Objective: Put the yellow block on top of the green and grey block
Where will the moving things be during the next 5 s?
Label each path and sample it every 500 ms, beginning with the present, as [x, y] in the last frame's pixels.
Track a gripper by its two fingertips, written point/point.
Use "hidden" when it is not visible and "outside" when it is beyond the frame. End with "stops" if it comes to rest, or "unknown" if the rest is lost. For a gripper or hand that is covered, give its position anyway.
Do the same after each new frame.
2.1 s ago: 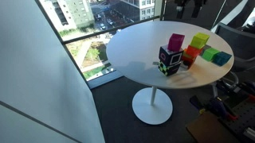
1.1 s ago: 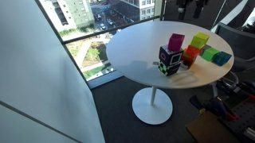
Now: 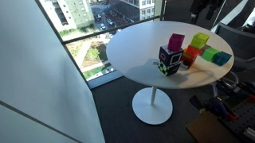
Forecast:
yellow translucent block: [200, 41] [200, 41] [200, 41] [200, 41] [200, 41] [200, 41] [200, 41] [198, 41] [200, 35] [207, 33] [212, 34]
gripper: [208, 20]/[194, 24] [216, 25]/[202, 30] [215, 28]/[202, 34] [213, 29]/[201, 35] [213, 30]/[201, 36] [209, 36]/[198, 42] [206, 36]/[195, 42] [202, 39]/[195, 42] [202, 34]/[196, 36] [210, 31]/[203, 34] [216, 32]/[208, 34]

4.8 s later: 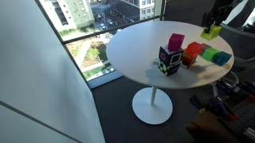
yellow translucent block: [211, 33] [214, 37] [215, 40] [214, 41] [214, 42] [214, 42] [213, 43] [212, 43] stops
gripper: [214, 31]/[206, 34] [218, 35]/[210, 38] [218, 38]/[210, 41] [217, 40]/[209, 42] [217, 41]/[209, 43] [217, 41]/[210, 43] [216, 41]/[209, 44] [215, 42]/[208, 44] [214, 42]/[207, 44] stops

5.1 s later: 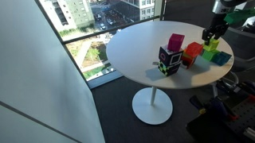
gripper: [213, 43]/[206, 45] [214, 43]/[206, 45] [217, 40]/[204, 44] [217, 37]/[204, 42] [217, 33]/[204, 38] [223, 28]/[210, 33] [233, 22]/[218, 27] [238, 14]/[222, 20] [240, 8]/[223, 14] [239, 4]/[223, 8] [238, 1]/[223, 5]

